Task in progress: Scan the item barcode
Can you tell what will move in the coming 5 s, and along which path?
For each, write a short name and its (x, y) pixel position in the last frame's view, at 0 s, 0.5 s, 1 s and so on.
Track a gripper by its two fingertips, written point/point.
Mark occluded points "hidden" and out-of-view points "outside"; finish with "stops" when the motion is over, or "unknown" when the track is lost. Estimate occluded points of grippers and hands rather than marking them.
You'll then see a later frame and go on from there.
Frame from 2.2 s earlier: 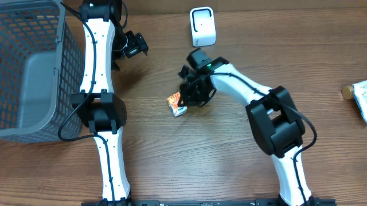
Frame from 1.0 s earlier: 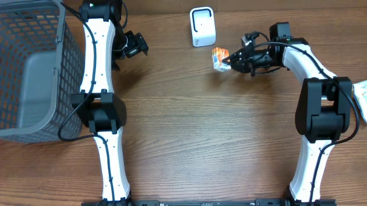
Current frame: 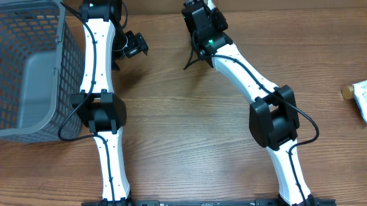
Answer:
robot's right gripper: (215, 16)/(215, 16) (206, 21)/(207, 21) (225, 16)/(225, 16) (308, 55)/(311, 55) (331, 70)/(355, 85) (316, 58)/(336, 77) (306, 54)/(335, 75) (271, 97)/(306, 108) (268, 98)/(304, 108) (272, 107)/(306, 117) (278, 119)/(308, 125)

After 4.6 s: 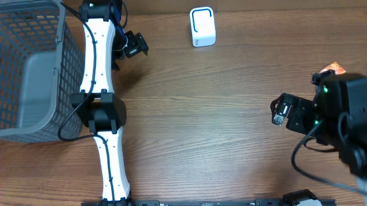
robot's left gripper: (122, 68)/(145, 55) (122, 68)/(145, 55) (122, 68)/(145, 55) (122, 68)/(145, 55) (122, 68)/(145, 55) (122, 68)/(145, 55) (122, 68)/(145, 55) (116, 62)/(142, 55) (137, 43)/(169, 47) (114, 58)/(145, 56) (96, 92)/(129, 90)
robot's right gripper: (272, 105)/(306, 114) (278, 120)/(307, 125) (274, 113)/(298, 116) (273, 114)/(297, 115) (277, 113)/(300, 116) stops

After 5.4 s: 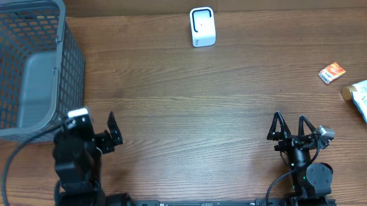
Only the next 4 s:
robot's left gripper: (75, 124)/(110, 115) (96, 124)/(127, 120) (101, 123)/(131, 119) stops

